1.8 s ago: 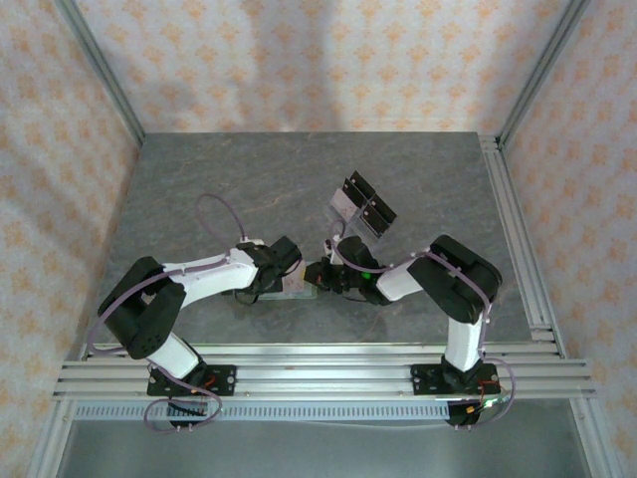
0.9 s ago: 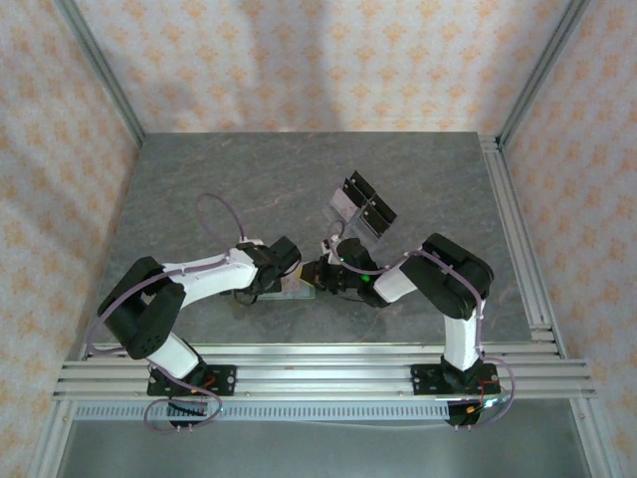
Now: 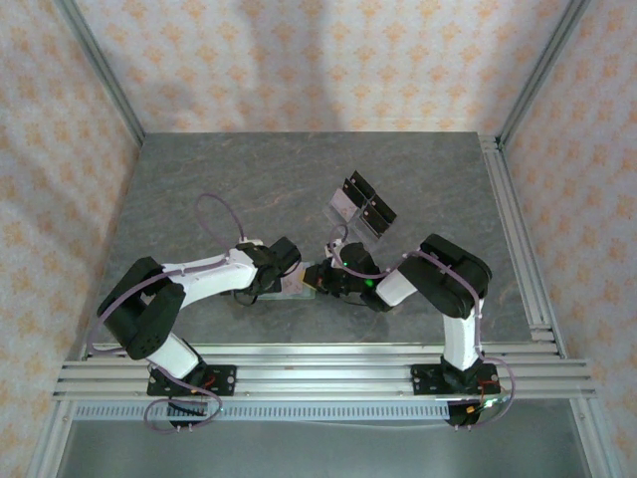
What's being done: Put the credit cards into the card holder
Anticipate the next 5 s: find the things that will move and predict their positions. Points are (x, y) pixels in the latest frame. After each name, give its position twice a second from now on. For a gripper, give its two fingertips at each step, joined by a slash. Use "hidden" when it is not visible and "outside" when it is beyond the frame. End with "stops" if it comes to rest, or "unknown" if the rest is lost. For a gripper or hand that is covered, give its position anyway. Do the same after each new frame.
pink patterned card: (293, 279) (292, 278) (290, 278) (289, 277) (289, 277) (289, 277) (285, 277) (281, 278) (279, 278) (281, 278) (289, 278)
robot's left gripper: (229, 283)/(265, 281) (229, 283)/(264, 281) (225, 284)/(261, 282) (214, 281)/(250, 276) (207, 290)/(242, 285) (207, 291)/(242, 286) (207, 292)/(242, 288) (207, 293)/(242, 288) (207, 293)/(242, 288) (208, 293)/(243, 288) (209, 287)/(245, 281)
robot's right gripper: (300, 278)/(300, 278) (298, 277)/(298, 277) (297, 277)/(297, 277) (297, 277)/(297, 277) (296, 275)/(296, 275) (295, 276)/(295, 276) (293, 277)/(293, 277) (287, 279)/(287, 279) (284, 279)/(285, 279) (279, 275)/(287, 279) (293, 274)/(301, 278)

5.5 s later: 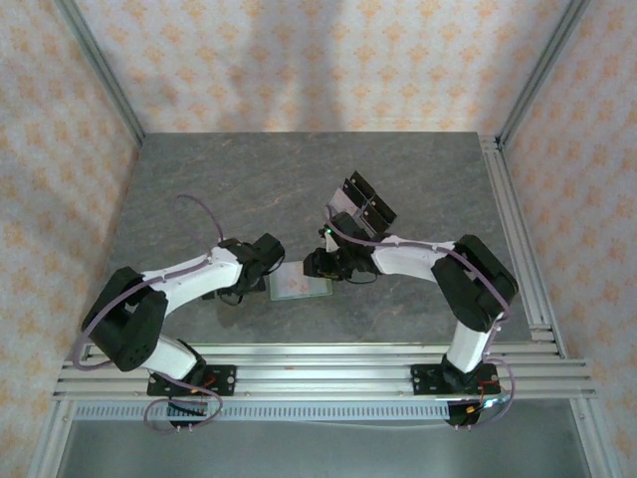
pink patterned card: (298, 279) (299, 279) (300, 278) (291, 278) (286, 278) stops
robot's right gripper: (306, 272)/(317, 274) (314, 276)/(314, 276) (310, 279)/(310, 279) (305, 279)/(305, 279) (297, 278)/(297, 278) (306, 280)/(306, 280) (306, 276)/(307, 276) (298, 275)/(298, 275) (293, 278)/(293, 278) (286, 275)/(289, 275) (301, 259)/(314, 259)

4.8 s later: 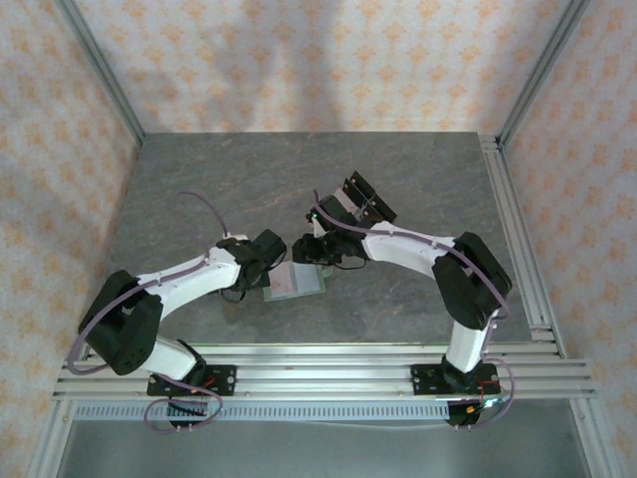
robot's left gripper: (217, 280)/(253, 276) (216, 279)/(253, 274) (217, 277)/(254, 272) (217, 277)/(254, 272) (222, 278)/(258, 272) (236, 280)/(272, 274) (253, 283)/(288, 281) stops
robot's right gripper: (295, 259)/(306, 260) (302, 264)/(315, 263) (304, 268)/(317, 266) (298, 263)/(311, 260) (299, 272)/(311, 271) (289, 275)/(301, 276) (287, 274)/(299, 276) (287, 274)/(299, 276) (289, 269)/(301, 272) (295, 266)/(308, 269) (294, 271)/(306, 275)

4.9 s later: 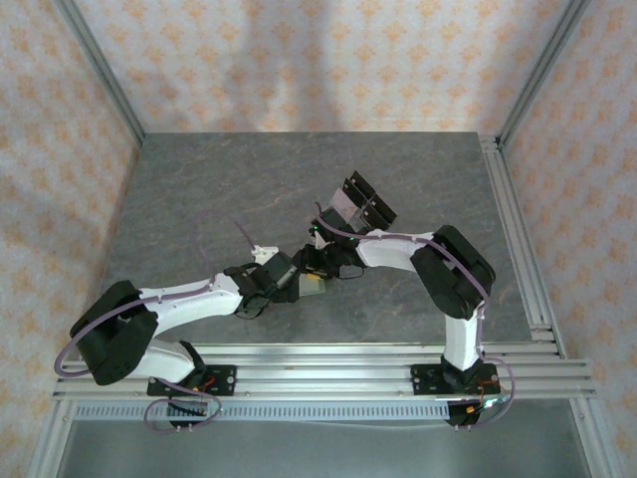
pink patterned card: (343, 204) (343, 204) (343, 204) (343, 204) (344, 205) hidden hidden hidden hidden (310, 263) (301, 267)
robot's left gripper: (254, 284)/(290, 284) (249, 279)/(285, 277) (229, 279)/(266, 272) (222, 279)/(258, 270) (228, 276)/(265, 268) (230, 277)/(266, 270) (230, 277)/(266, 270) (231, 274)/(268, 268) (236, 280)/(272, 276) (234, 286)/(269, 282) (232, 286)/(267, 282)
robot's right gripper: (294, 271)/(307, 274) (282, 268)/(295, 271) (265, 272)/(278, 275) (316, 194)/(328, 196) (340, 202)/(351, 199) (341, 202)/(350, 199) (342, 201)/(343, 201) (335, 192)/(336, 192) (333, 231)/(333, 231) (315, 263)/(315, 263) (308, 266)/(308, 266)

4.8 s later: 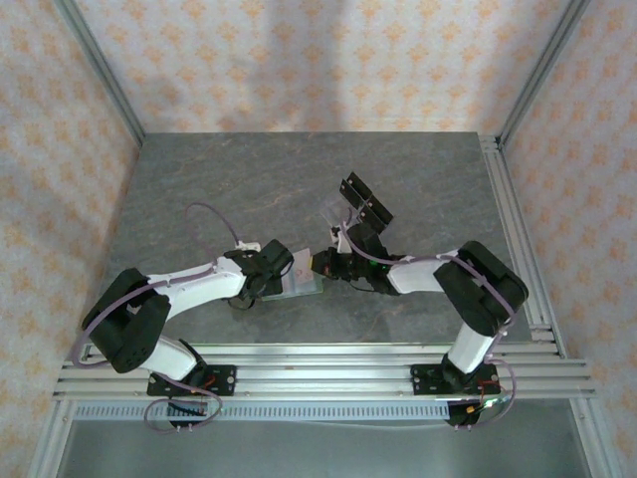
pink patterned card: (303, 265) (299, 270) (297, 271) (295, 272) (295, 275) (295, 273) (295, 274) (294, 276) (294, 276) stops
robot's left gripper: (232, 286)/(268, 282) (231, 287)/(267, 282) (231, 287)/(267, 282) (231, 287)/(266, 282) (230, 287)/(266, 282) (230, 287)/(266, 282) (230, 287)/(266, 282) (230, 287)/(266, 282) (230, 287)/(266, 282) (209, 291)/(245, 283) (210, 295)/(245, 289)
robot's right gripper: (309, 265)/(309, 265) (306, 269)/(306, 269) (304, 271)/(304, 271) (301, 271)/(301, 271) (303, 275)/(303, 275) (303, 273)/(304, 273) (302, 272)/(302, 272) (301, 275)/(301, 275) (296, 276)/(296, 276) (295, 275)/(295, 275) (289, 271)/(297, 275)

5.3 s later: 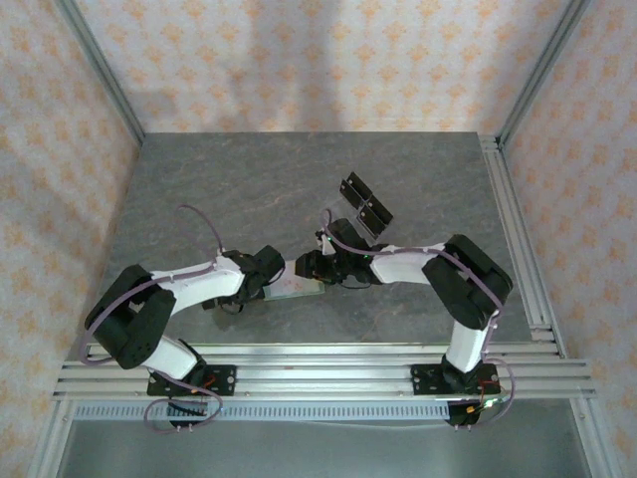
pink patterned card: (291, 277) (291, 277) (287, 277) (283, 278) stops
robot's right gripper: (296, 272)/(307, 275) (306, 268)/(306, 268) (301, 276)/(302, 276) (291, 277)/(291, 277) (305, 277)/(305, 277) (297, 272)/(298, 272) (296, 278)/(297, 278) (289, 278)/(289, 278) (286, 278)/(287, 278) (302, 277)/(303, 277) (290, 271)/(291, 271)

